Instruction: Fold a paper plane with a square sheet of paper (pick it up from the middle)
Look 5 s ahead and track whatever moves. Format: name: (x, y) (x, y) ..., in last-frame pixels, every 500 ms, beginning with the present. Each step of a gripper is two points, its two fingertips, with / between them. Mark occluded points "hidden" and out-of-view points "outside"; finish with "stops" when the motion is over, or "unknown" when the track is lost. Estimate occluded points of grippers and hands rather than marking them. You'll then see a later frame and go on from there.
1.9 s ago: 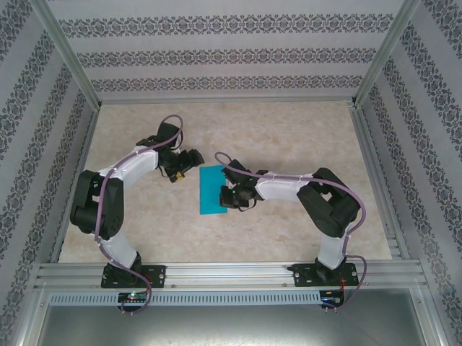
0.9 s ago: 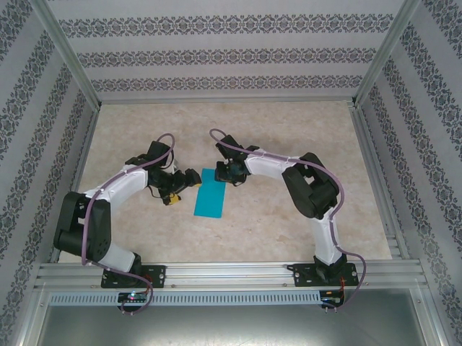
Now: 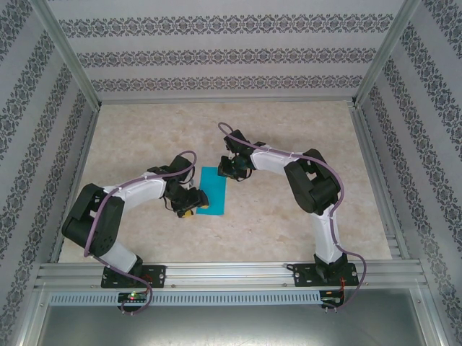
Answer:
robot's left gripper: (193, 214)/(206, 208) (194, 213)/(204, 208) (196, 211)/(202, 209) (200, 206)/(207, 204) (204, 198)/(211, 196) (203, 204)/(207, 203) (203, 204)/(207, 203) (207, 204)/(212, 201) (210, 201)/(219, 197) (213, 198)/(220, 194) (213, 198)/(217, 196)
robot's right gripper: (222, 175)/(225, 175) (222, 175)/(225, 175) (222, 175)/(225, 176) (222, 175)/(224, 176) (222, 175)/(224, 176) (220, 179)/(222, 179) (218, 201)/(218, 201) (218, 201)/(218, 201) (223, 196)/(224, 197) (222, 188)/(227, 190) (219, 192)/(222, 194)

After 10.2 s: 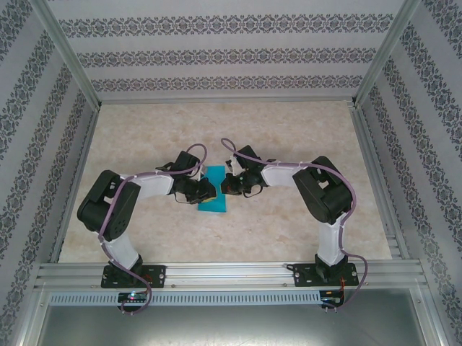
robot's left gripper: (213, 198)/(216, 197) (214, 193)/(216, 192) (210, 195)/(212, 194) (197, 191)/(199, 189) (210, 191)/(211, 190) (213, 193)/(213, 193) stops
robot's right gripper: (223, 192)/(223, 192) (223, 192)/(223, 192) (224, 193)/(224, 193) (225, 193)/(225, 193) (227, 193)/(227, 193) (225, 195)/(225, 195) (224, 191)/(224, 191) (221, 209)/(221, 209) (219, 205)/(219, 205) (222, 206)/(222, 206) (225, 210)/(225, 210)

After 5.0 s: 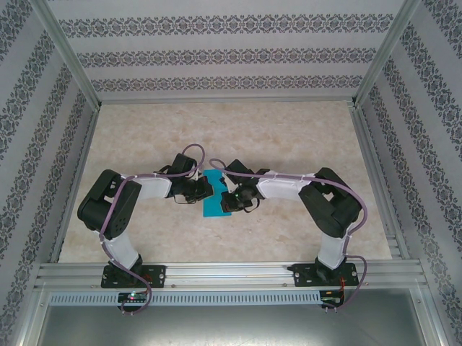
robot's left gripper: (212, 195)/(212, 195) (212, 195)/(212, 195) (212, 195)/(212, 195) (212, 195)/(213, 195) (212, 195)/(212, 195) (211, 195)/(211, 195) (210, 198)/(212, 197) (218, 205)/(219, 205) (219, 205)/(219, 205) (210, 201)/(210, 201) (191, 190)/(191, 189)

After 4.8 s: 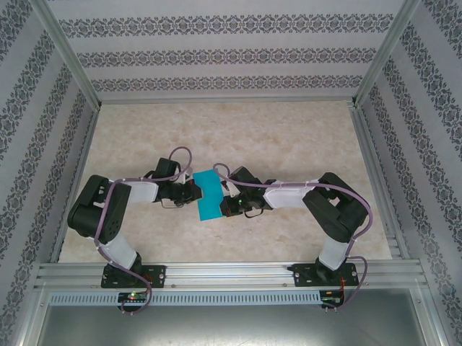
teal folded paper: (210, 195) (211, 195) (212, 195) (212, 195) (212, 195) (212, 195) (212, 195) (212, 195) (210, 192) (190, 163) (177, 154)
robot's left gripper: (202, 196)/(202, 196) (181, 183)/(189, 178) (177, 190)/(193, 178) (183, 195)/(199, 182) (191, 198)/(206, 186) (199, 196)/(210, 187) (204, 199)/(211, 192) (208, 197)/(211, 194) (208, 192)/(210, 191) (190, 161)/(191, 161) (179, 157)/(180, 158)
robot's right gripper: (223, 212)/(223, 212) (223, 202)/(227, 202) (219, 186)/(226, 187) (217, 190)/(221, 190) (219, 192)/(219, 192) (223, 191)/(223, 191) (223, 190)/(223, 190) (222, 187)/(225, 188) (235, 167)/(247, 171) (238, 159)/(255, 164) (245, 155)/(265, 160)

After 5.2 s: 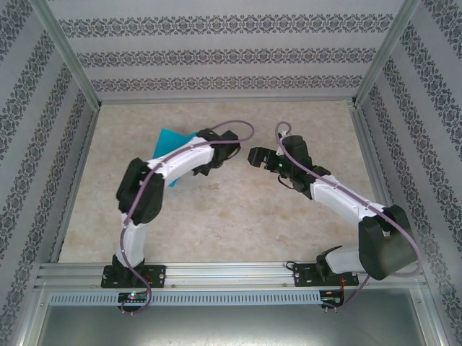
teal folded paper: (173, 154) (201, 162) (212, 171) (215, 180) (216, 179) (216, 179) (222, 182) (228, 186) stops
robot's left gripper: (185, 162)/(186, 162) (210, 174)/(212, 175) (216, 178)/(224, 184) (215, 164)/(237, 168) (160, 180)/(182, 169) (153, 183)/(175, 172) (156, 183)/(177, 171) (174, 180)/(189, 170) (216, 186)/(222, 183) (219, 188)/(220, 187) (219, 188)/(220, 188)
robot's right gripper: (252, 154)/(273, 159) (281, 157)/(303, 166) (278, 161)/(299, 171) (260, 157)/(279, 164) (207, 162)/(220, 163) (191, 181)/(202, 181) (197, 191)/(207, 188) (213, 200)/(226, 194) (233, 187)/(249, 191) (235, 188)/(249, 193) (236, 195)/(248, 199)

